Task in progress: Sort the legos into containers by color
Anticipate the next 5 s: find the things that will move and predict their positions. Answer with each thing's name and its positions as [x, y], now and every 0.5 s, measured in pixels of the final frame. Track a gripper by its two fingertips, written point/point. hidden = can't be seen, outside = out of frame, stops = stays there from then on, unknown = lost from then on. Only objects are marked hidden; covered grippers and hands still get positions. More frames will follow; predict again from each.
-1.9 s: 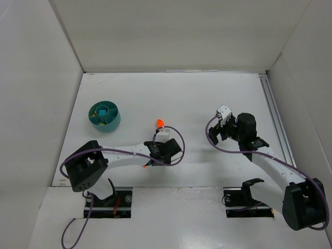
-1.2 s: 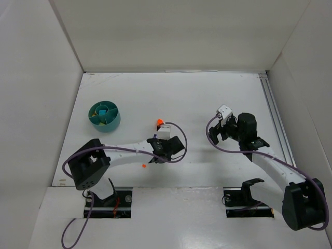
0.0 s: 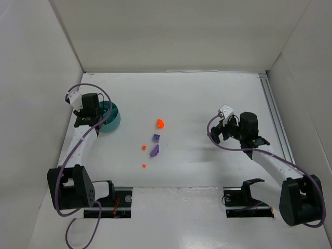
robot's left gripper: [91, 116]/[96, 111] [92, 113]/[97, 109] [93, 114]/[98, 110] [93, 117]/[99, 111] [92, 118]/[100, 110] [122, 115]/[136, 109] [152, 134]/[165, 134] [152, 134]/[163, 134] [155, 136]/[160, 136] [144, 123]/[150, 122] [115, 111]/[120, 109]

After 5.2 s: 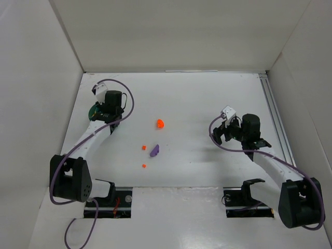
robot's left gripper: [110, 111]/[115, 108] [106, 114]/[111, 111] [105, 116]/[114, 110] [135, 116]/[146, 115] [155, 145]/[165, 148] [155, 146]/[159, 147] [151, 138]/[155, 138] [115, 110]/[118, 107] [100, 108]/[102, 105] [107, 101]/[110, 99] [113, 102]/[117, 102]

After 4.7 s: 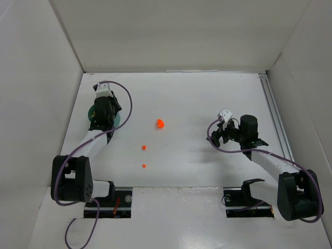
robot's left gripper: [112, 99]/[115, 98] [112, 103]/[115, 103] [110, 105]/[119, 105] [120, 99]/[138, 100] [157, 119]/[173, 123] [154, 124]/[168, 125] [157, 125]/[160, 125] [157, 123]/[158, 123] [126, 95]/[127, 94] [113, 95]/[114, 95] [108, 96]/[109, 95]

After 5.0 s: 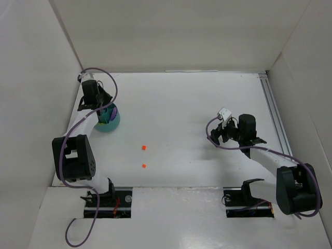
robot's left gripper: [108, 96]/[109, 95] [107, 99]/[109, 98] [107, 101]/[109, 99] [102, 97]/[104, 95] [124, 107]/[138, 102] [129, 142]/[146, 134] [139, 147]/[146, 144] [141, 147]/[146, 146] [142, 147]/[146, 146] [143, 147]/[146, 146] [134, 111]/[137, 110]
robot's right gripper: [207, 137]/[218, 125] [207, 137]/[218, 125] [207, 136]/[218, 124] [207, 136]/[218, 124] [208, 134]/[219, 122] [216, 129]/[231, 119] stops

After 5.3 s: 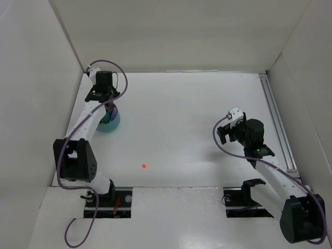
robot's left gripper: [111, 95]/[114, 94] [107, 103]/[109, 102] [104, 103]/[112, 98] [134, 113]/[152, 106] [149, 165]/[164, 161] [143, 170]/[153, 164] [142, 166]/[148, 163] [144, 166]/[146, 165] [148, 148]/[150, 147] [116, 96]/[118, 94] [101, 99]/[103, 98]

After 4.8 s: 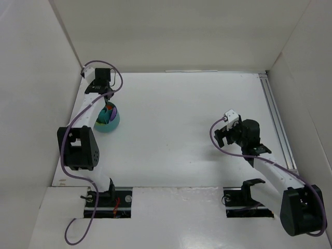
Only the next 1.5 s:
robot's left gripper: [105, 96]/[107, 95] [103, 100]/[104, 99] [104, 102]/[108, 99] [103, 97]/[121, 87]

